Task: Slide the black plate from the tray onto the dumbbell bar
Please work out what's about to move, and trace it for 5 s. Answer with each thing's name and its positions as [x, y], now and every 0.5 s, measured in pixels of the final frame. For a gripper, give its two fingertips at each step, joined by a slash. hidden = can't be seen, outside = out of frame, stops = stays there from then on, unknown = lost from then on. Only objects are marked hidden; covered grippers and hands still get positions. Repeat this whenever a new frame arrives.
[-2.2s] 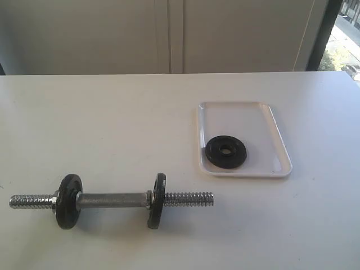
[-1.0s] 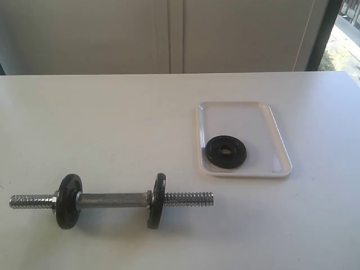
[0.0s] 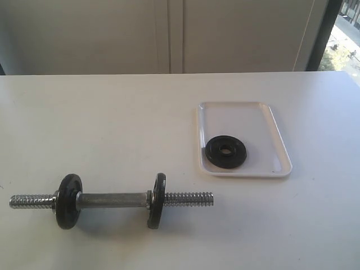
robot's left gripper: outside outside [70, 135]/[71, 136] [118, 135]/[119, 136] [116, 155]/[116, 157] [115, 157]/[115, 160] [115, 145]/[112, 177] [114, 150]/[112, 182] [127, 176]/[125, 205] [131, 182]/[126, 211] [128, 185]/[122, 214]

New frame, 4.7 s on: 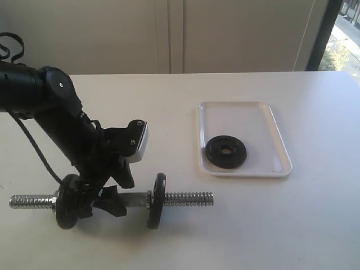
dumbbell bar with plates: [111, 201] [111, 201] [111, 201] [112, 199] [113, 197] [114, 197] stops
robot's left gripper: [128, 187]/[122, 217] [128, 185]/[123, 214] [124, 193]/[120, 222] [123, 202]/[121, 218] [124, 201]/[122, 217] [128, 199]/[127, 214] [126, 190]/[124, 206] [123, 196]/[121, 213] stops
robot's right gripper: outside outside outside outside outside outside outside outside outside outside [299, 81]/[299, 81]

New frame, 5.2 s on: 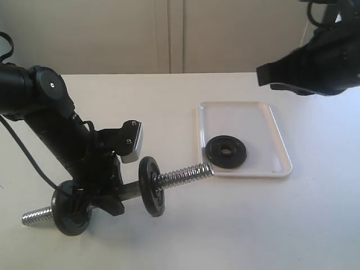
robot's right gripper: [270, 83]/[271, 83] [244, 105]/[244, 105] [240, 120]/[243, 118] [217, 120]/[257, 106] [212, 127]/[252, 119] [206, 145]/[245, 138] [202, 137]/[240, 130] [204, 154]/[247, 146] [205, 141]/[247, 131] [207, 152]/[248, 142] [206, 151]/[247, 141]

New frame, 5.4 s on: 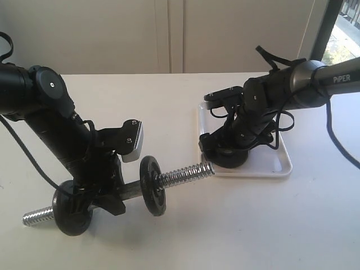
black weight plate: [227, 152] [228, 152] [230, 153] [234, 146] [237, 132] [246, 125] [253, 119] [254, 134] [237, 151] [234, 157] [231, 157]
robot's right gripper: [207, 159]/[247, 148] [208, 158]/[244, 148] [210, 159]/[247, 150] [214, 141]/[254, 134] [214, 129]/[253, 135] [224, 113]/[257, 133] [230, 108]/[263, 129] [227, 121]/[258, 140] [215, 136]/[239, 156] stops

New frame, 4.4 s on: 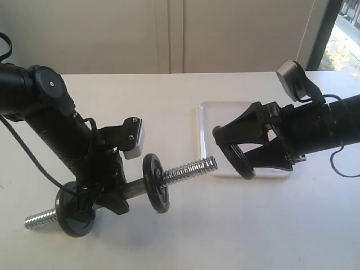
black weight plate: [235, 157] [232, 157] [228, 157] [224, 158] [218, 161] [214, 163] [213, 164] [209, 166] [207, 168] [202, 169] [199, 169]
robot's right gripper: [214, 140]/[239, 161] [214, 137]/[239, 158] [207, 143]/[233, 165] [206, 137]/[230, 163] [194, 143]/[220, 166] [194, 144]/[221, 167] [194, 144]/[221, 167] [189, 147]/[212, 174] [189, 147]/[212, 174] [184, 148]/[208, 175] [180, 150]/[204, 176]

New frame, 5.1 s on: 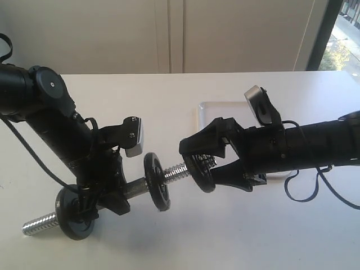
black weight plate: [199, 169] [192, 171] [186, 173] [179, 177] [172, 183] [165, 186] stops
dumbbell bar with plates: [118, 195] [115, 195] [113, 195] [112, 196] [112, 199] stops
robot's right gripper: [180, 149]/[204, 176] [178, 151]/[203, 176] [167, 155]/[195, 178] [154, 165]/[182, 189] [150, 170]/[177, 193] [148, 169]/[178, 194] [147, 169]/[177, 194] [147, 170]/[177, 194] [152, 177]/[183, 197] [160, 193]/[186, 205] [162, 197]/[189, 206]

